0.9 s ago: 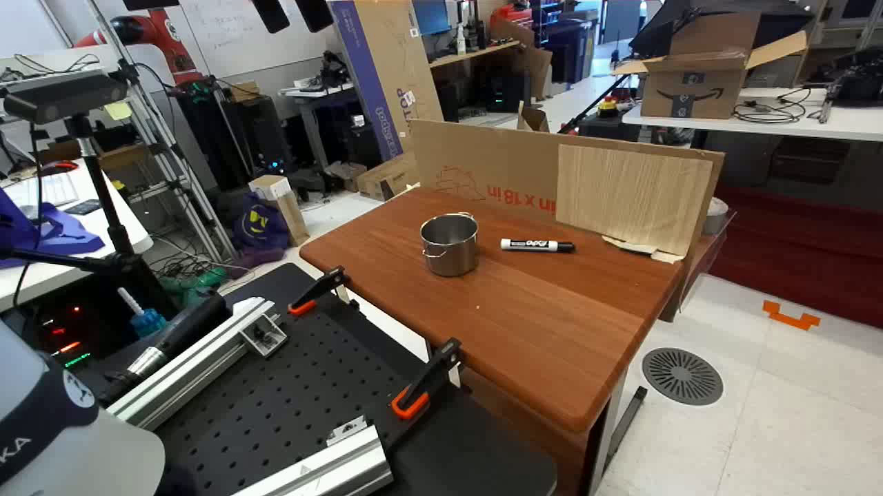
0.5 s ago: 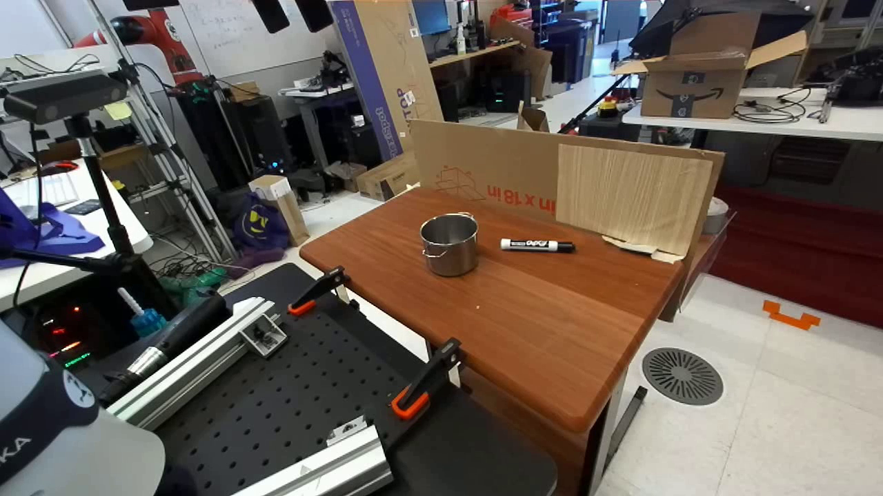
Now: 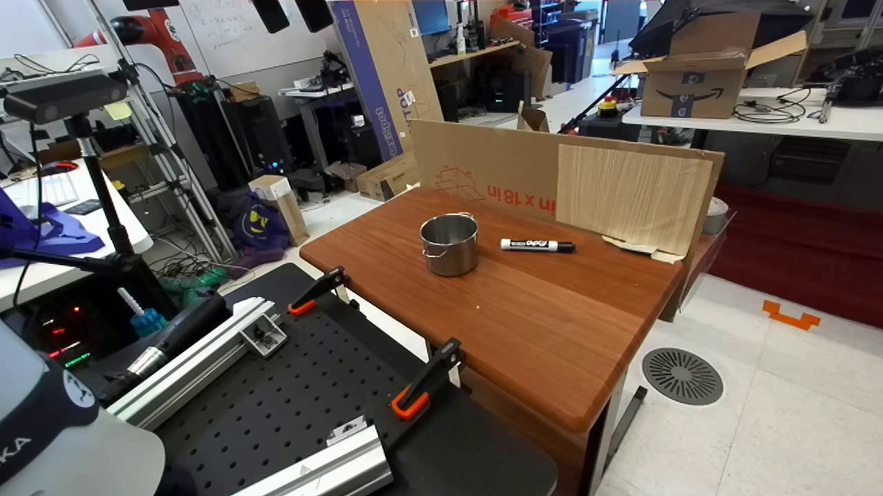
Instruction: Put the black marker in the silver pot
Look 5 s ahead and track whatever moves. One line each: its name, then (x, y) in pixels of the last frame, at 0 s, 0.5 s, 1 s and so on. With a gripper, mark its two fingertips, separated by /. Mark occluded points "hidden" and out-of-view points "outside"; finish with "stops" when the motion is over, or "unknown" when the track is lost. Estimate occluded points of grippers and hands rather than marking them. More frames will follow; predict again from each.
gripper: (322, 27)/(282, 30) (349, 21)/(307, 24) (423, 37)/(379, 31) (484, 85)/(448, 63) (514, 147)/(493, 117) (538, 189)/(526, 158) (553, 226)/(546, 197) (550, 232)/(544, 206) (557, 256)/(551, 230) (563, 263)/(559, 243) (565, 252)/(564, 246)

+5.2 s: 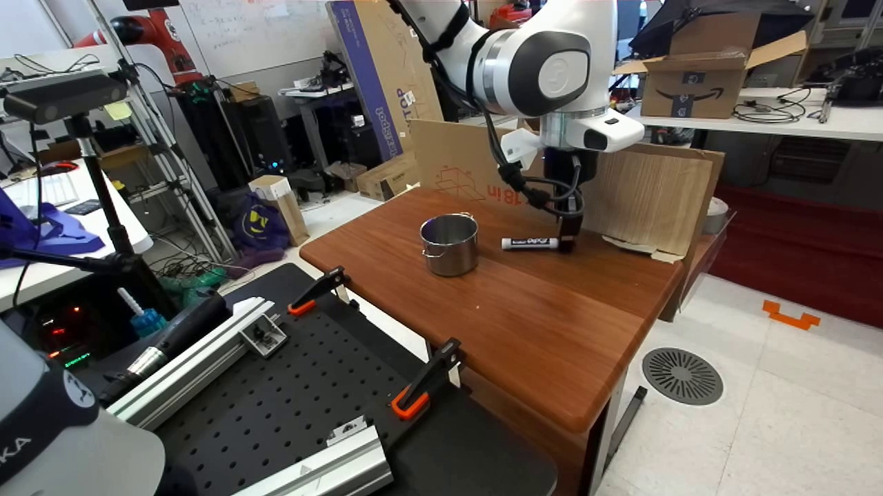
black and white marker: (539, 244) (535, 225) (530, 206) (525, 189) (517, 189) (504, 188) (487, 200) (474, 212) (468, 220) (464, 227) (464, 230)
gripper: (566, 250)/(564, 244) (573, 216)/(571, 210) (568, 189)/(565, 184) (555, 182)/(552, 178) (547, 179)/(543, 175) (533, 173)/(528, 170) (515, 184)/(511, 182) (499, 197)/(494, 195) (485, 206)/(481, 204) (486, 210)/(476, 206) (489, 206)/(468, 200)

